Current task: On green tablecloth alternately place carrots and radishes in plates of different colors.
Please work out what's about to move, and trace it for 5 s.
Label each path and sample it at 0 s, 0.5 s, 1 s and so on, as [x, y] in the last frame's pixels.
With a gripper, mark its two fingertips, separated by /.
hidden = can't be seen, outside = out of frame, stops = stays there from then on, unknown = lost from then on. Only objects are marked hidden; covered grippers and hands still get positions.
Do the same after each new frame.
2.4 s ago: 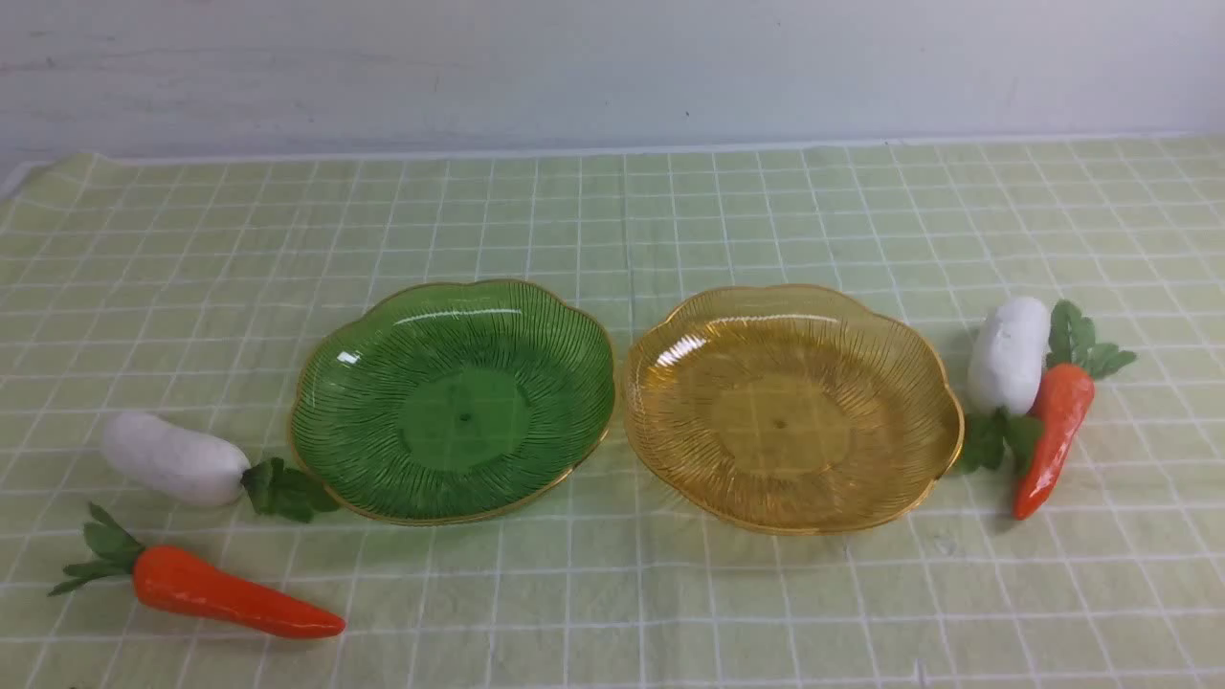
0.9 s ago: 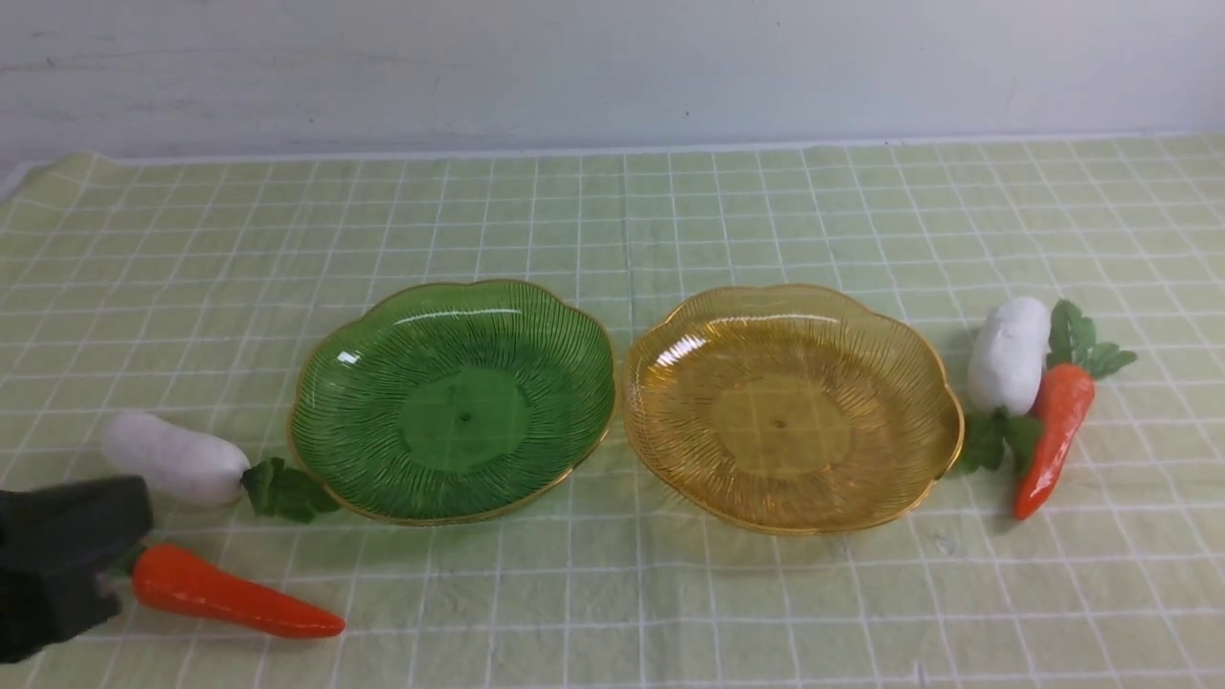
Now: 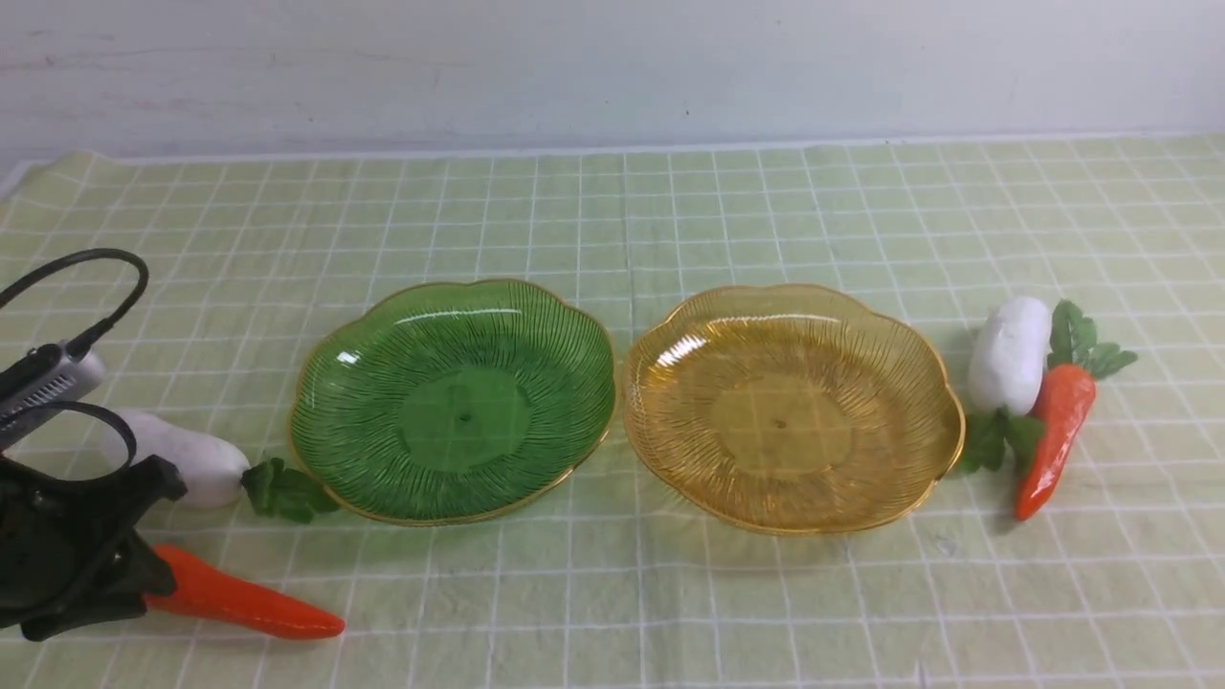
orange carrot with leaves: [199, 582] [199, 586] [157, 501] [334, 407] [453, 369] [475, 396] [480, 396] [473, 397] stops
orange carrot with leaves: [1064, 402] [1064, 402] [1064, 402] [1064, 402] [1086, 410] [990, 376] [697, 281] [617, 325] [537, 368] [521, 377] [521, 377]
white radish with leaves: [211, 467] [211, 467] [211, 467] [211, 467] [211, 467] [211, 467] [208, 469] [189, 482] [170, 495] [346, 470] [571, 436]
robot's left gripper: [146, 599]/[168, 584] [141, 621]/[215, 564] [136, 524]/[183, 498] [361, 298]/[401, 297] [403, 347]/[473, 348] [212, 277]/[213, 277] [83, 436]/[93, 432] [77, 473]/[168, 416] [133, 494]/[199, 443] [220, 244]/[283, 219] [685, 314]/[745, 313]
robot's right gripper: outside outside outside [1149, 380]/[1198, 393] [1056, 386]/[1129, 410] [1124, 300]/[1177, 314] [627, 248]/[667, 254] [518, 296]/[579, 310] [527, 253]/[596, 251] [951, 102]/[971, 99] [1064, 272]/[1088, 279]

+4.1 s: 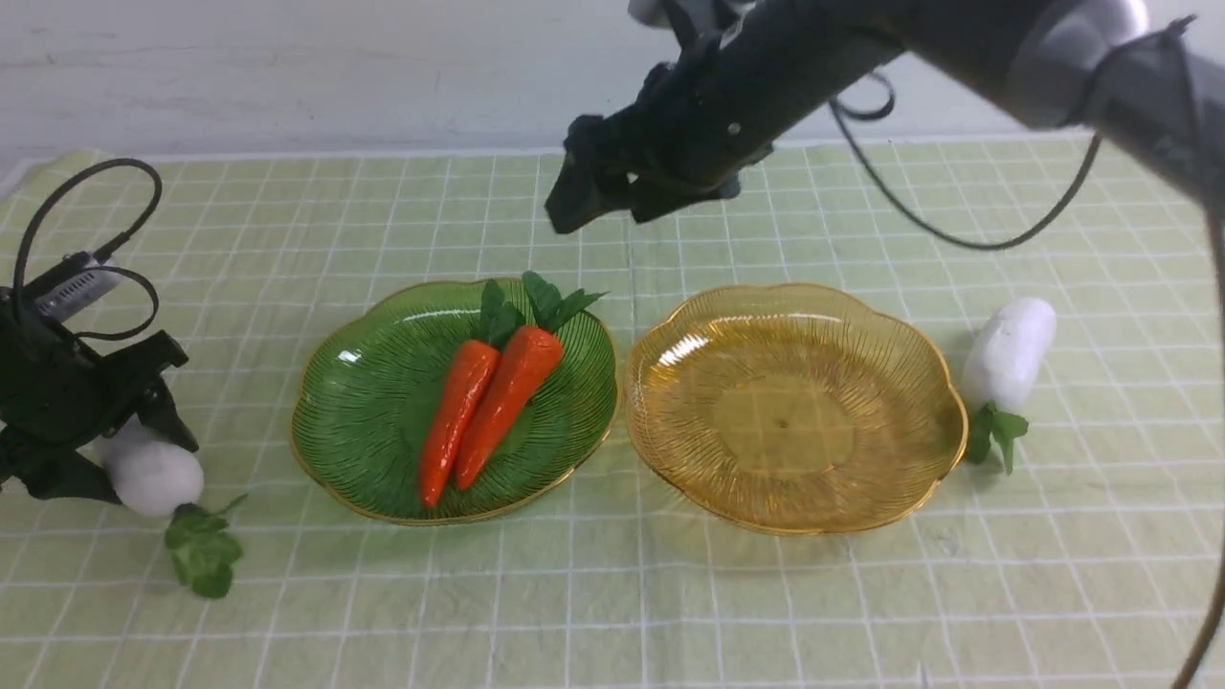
white radish with leaves: [166, 498] [391, 463] [616, 429] [720, 415] [743, 414] [753, 413] stops
white radish with leaves: [1007, 377] [1007, 377] [1007, 377] [973, 358] [916, 325] [880, 339] [858, 383] [840, 419] stops
robot's left gripper: [129, 489]/[186, 448] [324, 218]/[386, 199] [695, 346]/[754, 347] [689, 356]/[763, 355] [575, 150]/[575, 150] [408, 247]/[408, 247] [305, 451]/[305, 451] [337, 384]/[337, 384] [257, 438]/[257, 438] [222, 440]/[222, 440] [80, 577]/[80, 577]
robot's right gripper: [557, 220]/[624, 212] [1042, 125]/[1048, 125] [1030, 294]/[1075, 309] [976, 353]/[1036, 379] [925, 203]/[980, 221] [839, 316]/[922, 320] [1158, 67]/[1191, 64] outside outside outside outside

